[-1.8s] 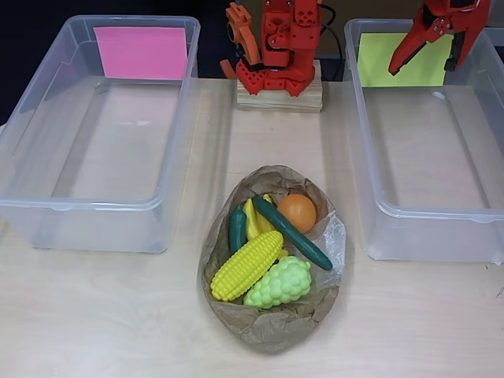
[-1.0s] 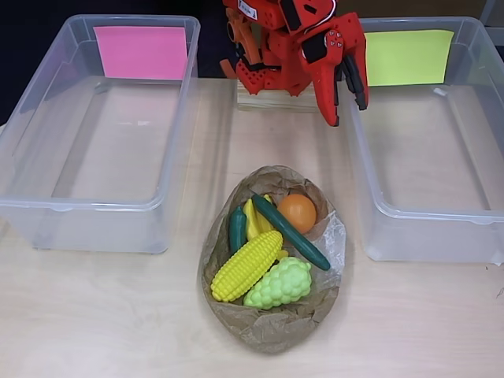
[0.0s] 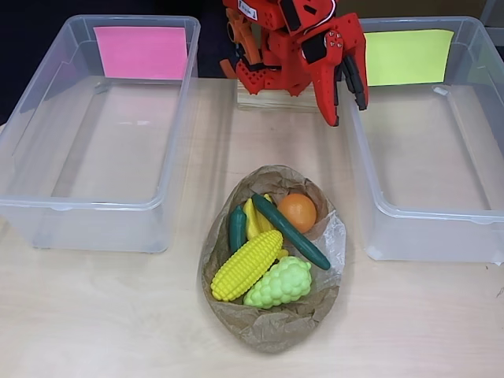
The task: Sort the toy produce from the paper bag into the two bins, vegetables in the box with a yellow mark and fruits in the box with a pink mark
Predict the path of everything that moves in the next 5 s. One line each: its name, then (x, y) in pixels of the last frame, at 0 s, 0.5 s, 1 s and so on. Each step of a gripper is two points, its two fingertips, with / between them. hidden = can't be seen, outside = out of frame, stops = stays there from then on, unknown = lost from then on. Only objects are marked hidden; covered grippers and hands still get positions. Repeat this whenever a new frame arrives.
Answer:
yellow toy corn: (247, 265) (247, 265) (247, 265) (247, 265) (247, 265) (247, 265) (247, 265) (243, 268) (243, 263) (264, 208) (388, 94)
long dark green toy cucumber: (291, 232) (291, 232) (291, 232) (291, 232) (291, 232) (291, 232) (291, 232) (290, 237) (289, 243) (287, 240) (286, 239)
gripper: (338, 128)/(315, 140) (353, 124)/(329, 137) (441, 10)/(422, 15) (331, 110)/(324, 99) (302, 142)/(296, 141) (263, 195)/(242, 193) (269, 246)/(227, 232) (273, 268)/(240, 255) (265, 268)/(253, 264) (282, 205)/(270, 205) (403, 90)/(392, 91)

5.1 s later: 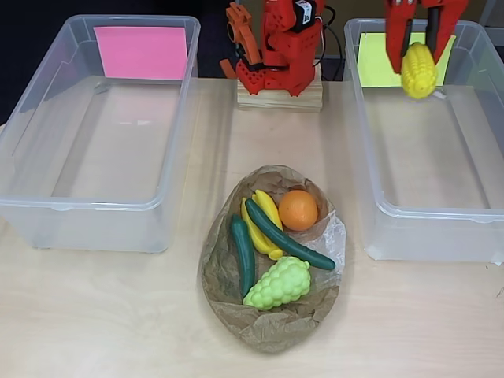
yellow toy corn: (418, 70) (430, 100) (426, 131) (416, 131) stops
long dark green toy cucumber: (286, 239) (286, 239) (286, 239) (286, 239) (287, 239) (291, 242) (302, 238) (307, 245) (312, 233) (355, 171) (417, 123)
light green toy grapes: (280, 283) (280, 283) (280, 283) (280, 283) (280, 283) (281, 283) (307, 276) (290, 280) (282, 283) stops
round toy orange: (298, 210) (298, 210) (298, 210) (298, 210) (299, 210) (305, 211) (311, 211) (303, 211) (299, 211) stops
dark green toy chili pepper: (245, 255) (245, 255) (245, 255) (245, 255) (245, 255) (247, 256) (257, 258) (263, 258) stops
gripper: (427, 71)/(416, 73) (438, 99)/(429, 100) (451, 110)/(407, 121) (477, 97)/(433, 118) (361, 166)/(320, 184) (278, 205)/(234, 222) (283, 229)/(252, 243) (285, 222)/(269, 230) (290, 202)/(280, 206) (347, 133)/(339, 135) (409, 96)/(402, 98)

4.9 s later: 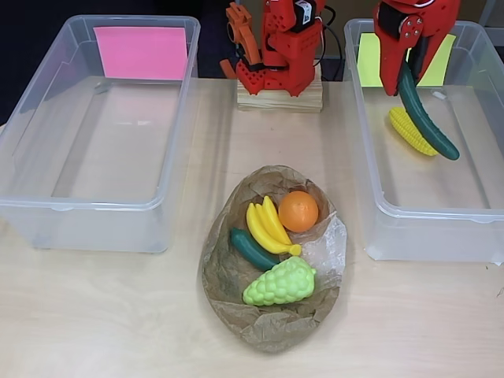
long dark green toy cucumber: (421, 117) (399, 147) (406, 153) (410, 156) stops
light green toy grapes: (282, 283) (282, 283) (282, 283) (282, 283) (282, 283) (282, 283) (282, 283) (286, 283) (288, 282) (282, 275) (283, 231)
dark green toy chili pepper: (263, 258) (263, 258) (263, 258) (263, 258) (263, 258) (263, 258) (263, 258) (264, 260) (264, 259) (255, 247) (253, 261)
gripper: (406, 92)/(400, 94) (398, 126)/(386, 129) (418, 118)/(385, 126) (490, 112)/(482, 122) (323, 199)/(289, 205) (299, 274)/(268, 262) (300, 296)/(275, 282) (315, 300)/(289, 289) (322, 301)/(284, 286) (306, 290)/(284, 281) (295, 247)/(272, 247)

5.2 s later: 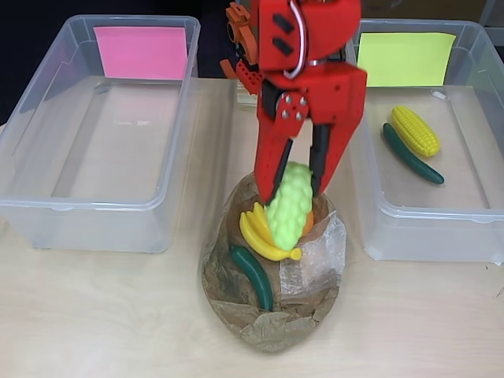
light green toy grapes: (289, 204) (150, 60) (127, 77) (140, 115) stops
yellow toy banana bunch: (266, 233) (265, 233) (265, 233) (265, 233) (265, 233) (265, 233) (265, 233) (265, 233) (268, 236) (266, 225) (249, 180)
round toy orange: (295, 217) (295, 217) (295, 217) (295, 217) (295, 217) (295, 217) (295, 217) (298, 215) hidden (283, 224) (273, 226)
gripper: (310, 202)/(286, 206) (175, 67)/(156, 59) (127, 85)/(120, 75) (133, 113)/(118, 92) (127, 82)/(100, 64) (246, 129)/(209, 130) (290, 210)/(260, 219) (287, 241)/(239, 250) (290, 245)/(256, 245) (282, 227)/(255, 228) (280, 204)/(250, 213)

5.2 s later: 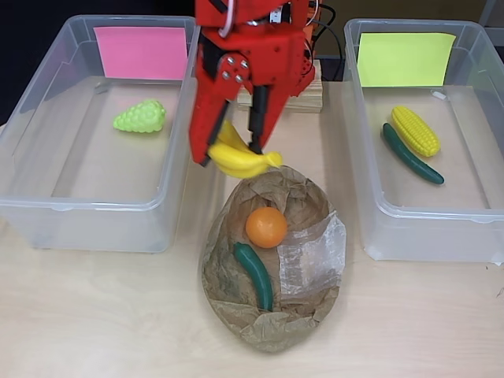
yellow toy banana bunch: (239, 153) (113, 81) (129, 139) (139, 146) stops
round toy orange: (266, 228) (266, 228) (267, 228) (267, 228) (267, 228) (267, 228) (267, 228) (276, 220) (287, 209) (335, 143) (268, 93)
gripper: (254, 162)/(220, 168) (136, 89)/(108, 81) (147, 142)/(121, 134) (151, 136)/(109, 123) (159, 114)/(91, 104) (283, 167)/(225, 186) (304, 212)/(250, 228) (295, 224)/(256, 233) (302, 205)/(267, 215) (357, 136)/(320, 146) (316, 107)/(277, 112)

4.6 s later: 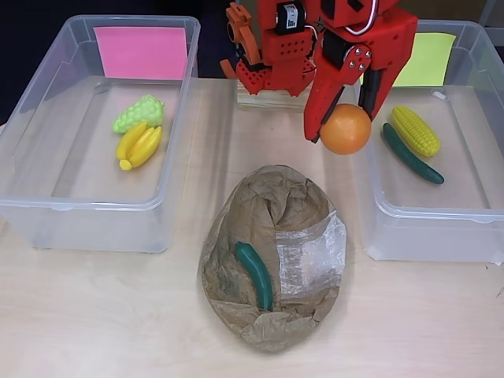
round toy orange: (345, 129) (248, 85) (154, 44) (127, 56) (112, 73) (99, 86) (97, 91) (96, 94) (98, 92) stops
gripper: (359, 131)/(323, 141) (285, 96)/(244, 97) (169, 59)/(141, 45) (146, 63)/(126, 44) (123, 88)/(105, 67) (118, 92)/(92, 59) (111, 51)/(48, 17) (219, 136)/(150, 134) (280, 204)/(231, 222) (284, 254)/(244, 272) (278, 259)/(253, 268)

